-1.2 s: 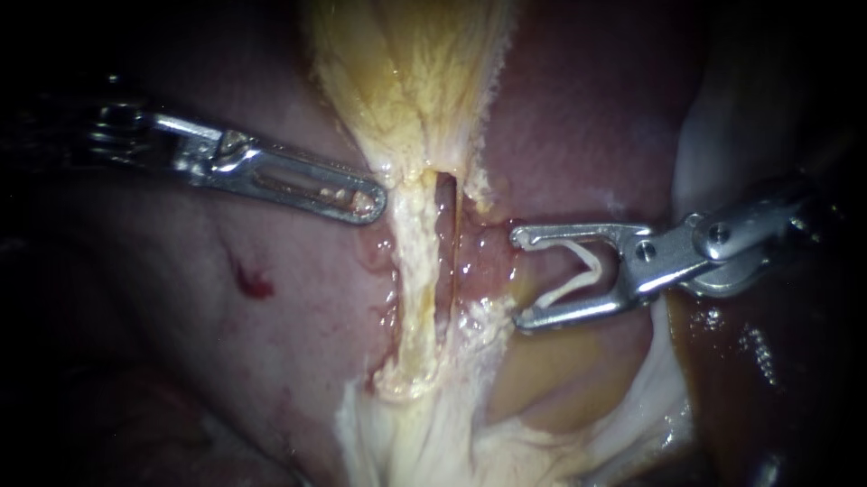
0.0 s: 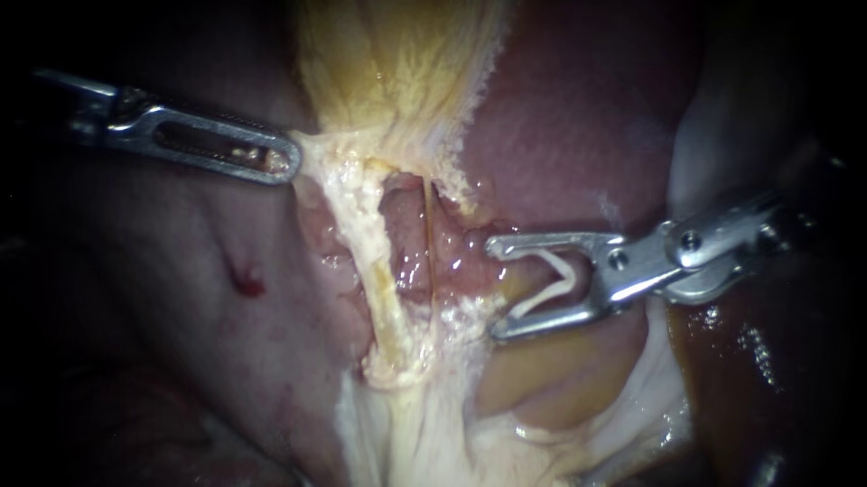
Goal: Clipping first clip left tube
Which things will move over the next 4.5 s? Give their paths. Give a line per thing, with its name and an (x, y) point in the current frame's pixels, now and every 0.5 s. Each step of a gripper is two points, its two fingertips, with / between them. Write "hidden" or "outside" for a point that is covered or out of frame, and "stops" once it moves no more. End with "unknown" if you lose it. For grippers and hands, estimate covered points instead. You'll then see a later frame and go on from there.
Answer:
white surgical clip: (538, 284) (458, 299) (440, 301) (412, 315) (392, 326) (382, 348) (384, 357) (390, 358) (390, 344) (386, 331)
left gripper: (299, 160)/(298, 164) (302, 162)/(301, 166) (305, 163)/(303, 167) (311, 163)/(309, 167) (319, 161)/(318, 165) stops
right gripper: (488, 245)/(490, 334) (416, 268)/(413, 342) (400, 271)/(397, 345) (373, 285)/(367, 361) (353, 295)/(348, 370) (328, 322)/(340, 394) (327, 332)/(342, 405) (332, 334)/(349, 408) (334, 327)/(345, 379) (332, 323)/(333, 342)

